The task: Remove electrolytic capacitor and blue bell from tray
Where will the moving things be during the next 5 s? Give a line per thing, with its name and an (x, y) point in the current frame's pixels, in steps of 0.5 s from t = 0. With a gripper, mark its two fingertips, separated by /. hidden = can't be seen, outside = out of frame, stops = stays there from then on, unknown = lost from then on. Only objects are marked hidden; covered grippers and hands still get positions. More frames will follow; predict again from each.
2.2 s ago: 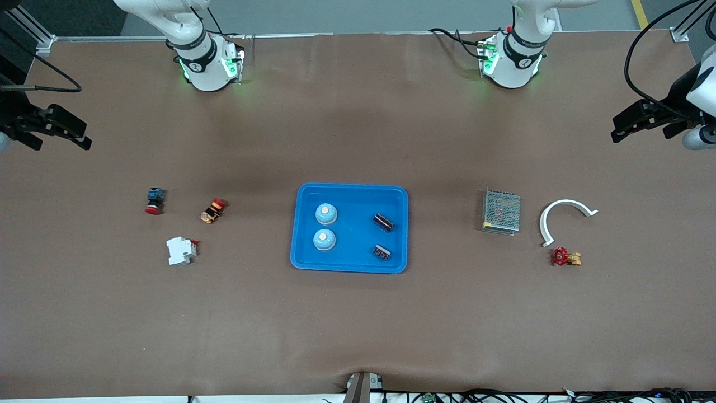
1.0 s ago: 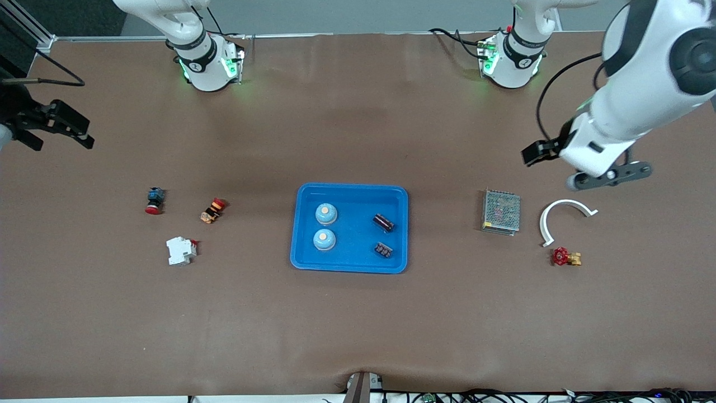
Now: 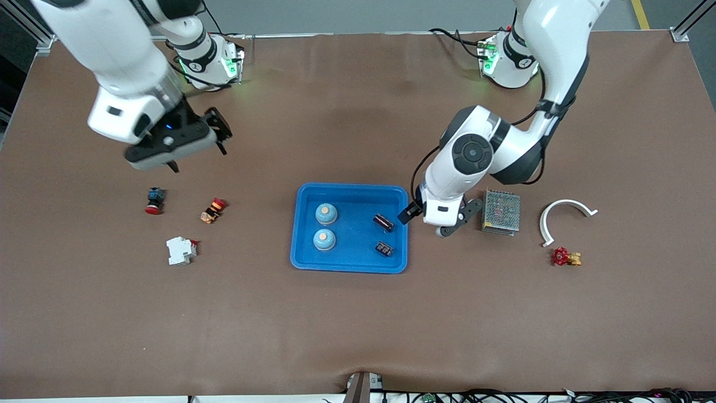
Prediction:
dark brown cylindrical capacitor: (383, 223) (383, 223) (383, 223) (383, 223) hidden hidden hidden (577, 226) (574, 231) stops
robot's left gripper: (405, 218)/(429, 199) (381, 228)/(398, 208) (375, 234)/(389, 216) (380, 231)/(386, 223) (411, 227)/(419, 219) (485, 224)/(494, 217) (557, 218)/(567, 212) (573, 234)/(581, 229) (571, 237)/(579, 231) (566, 240)/(581, 229) (565, 248)/(589, 231)
robot's right gripper: (178, 168)/(222, 152) (234, 204)/(270, 187) (260, 206)/(296, 201) (300, 202)/(332, 204) (307, 203)/(337, 205) (306, 207)/(336, 209) (308, 210)/(337, 212) (309, 211)/(337, 213) (311, 210)/(340, 212) stops

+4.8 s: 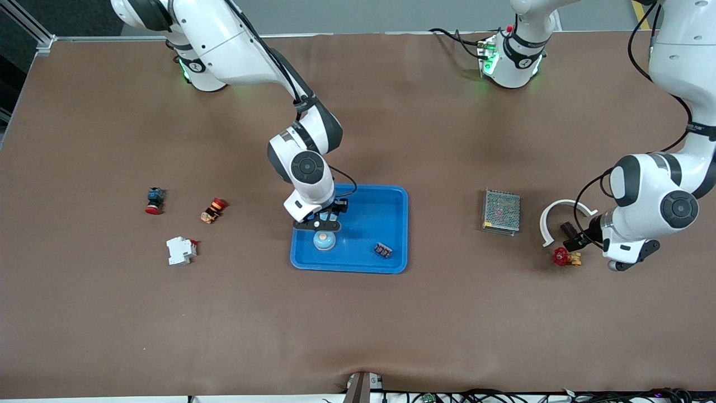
light blue bell: (326, 213) (325, 213) (308, 213) (268, 212) (202, 209) (167, 201) (175, 195) (183, 192) (186, 194) (190, 197) (192, 198)
small black capacitor: (383, 251) (383, 251) (383, 251) (383, 251) (383, 251) (383, 251) (383, 251) (385, 250) (438, 242) (491, 233) (544, 221)
robot's left gripper: (567, 245)/(590, 230) (541, 251)/(564, 232) (469, 255)/(484, 229) (417, 260)/(431, 233) (392, 260)/(407, 237) (378, 260)/(391, 240) (377, 257)/(386, 244) (381, 258)/(387, 249) (421, 244)/(428, 235) (494, 235)/(503, 227) (543, 217)/(553, 210)
robot's right gripper: (315, 211)/(337, 212) (317, 212)/(337, 213) (309, 211)/(330, 210) (254, 205)/(277, 199) (184, 207)/(207, 197) (152, 202)/(173, 190) (162, 197)/(181, 186) (170, 194)/(189, 184) (176, 197)/(194, 187) (182, 201)/(199, 192) (178, 203)/(201, 189)

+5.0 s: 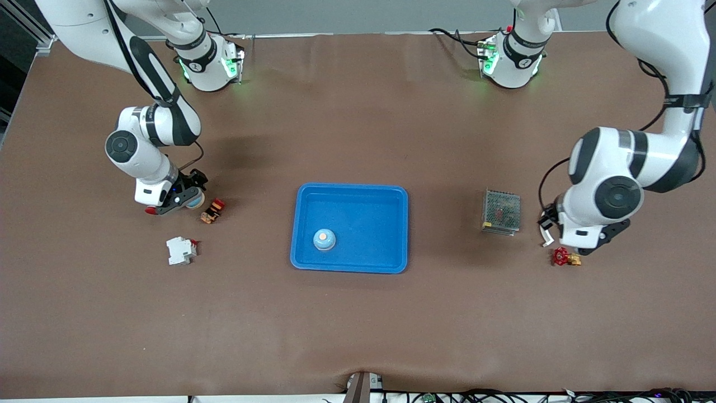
small black capacitor: (548, 219) (576, 214) (560, 201) (547, 193) (543, 190) stops
robot's left gripper: (547, 216)/(557, 209) (571, 212)/(581, 206) (558, 199)/(567, 193) (541, 193)/(550, 187) (536, 193)/(547, 185) (540, 212)/(565, 196) (557, 230)/(587, 212) (598, 215)/(638, 201) (614, 184)/(662, 173) (610, 161)/(658, 155) (608, 153)/(655, 148)
robot's right gripper: (177, 203)/(202, 189) (165, 194)/(191, 179) (147, 175)/(181, 163) (211, 177)/(247, 173) (276, 201)/(308, 206) (292, 224)/(322, 230) (295, 231)/(325, 237) (305, 233)/(334, 238) (308, 233)/(337, 237) (308, 236)/(337, 239) (309, 239)/(337, 242)

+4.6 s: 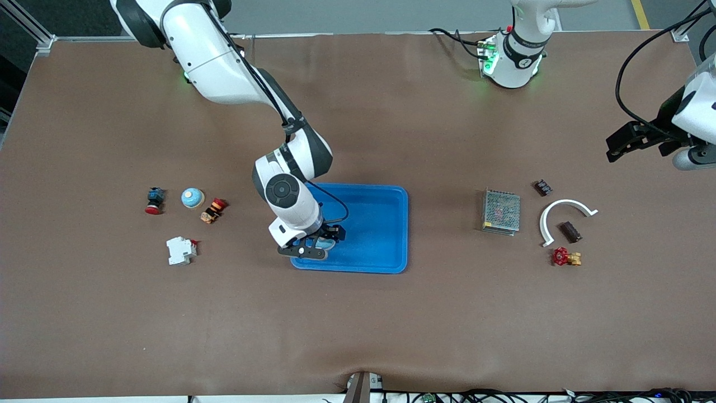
light blue bell: (323, 240) (323, 240) (323, 240) (323, 240) (299, 238) (274, 237) (174, 251) (130, 258) (129, 258) (144, 255) (149, 256)
robot's right gripper: (308, 237)/(337, 240) (310, 239)/(338, 242) (311, 239)/(338, 241) (314, 241)/(334, 242) (314, 239)/(333, 240) (260, 235)/(284, 232) (163, 258)/(184, 246) (112, 268)/(131, 251) (122, 267)/(137, 250) (136, 264)/(150, 248) (141, 265)/(155, 249)

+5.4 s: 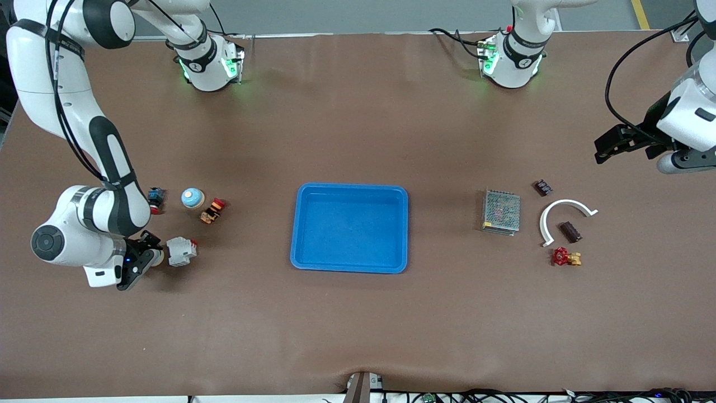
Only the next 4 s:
robot's right gripper: (144, 264)/(158, 248) (137, 270)/(157, 247) (122, 267)/(146, 243) (97, 253)/(132, 235) (50, 216)/(96, 212) (39, 196)/(85, 194) (33, 163)/(80, 162) (25, 159)/(72, 159) (29, 155)/(76, 154)

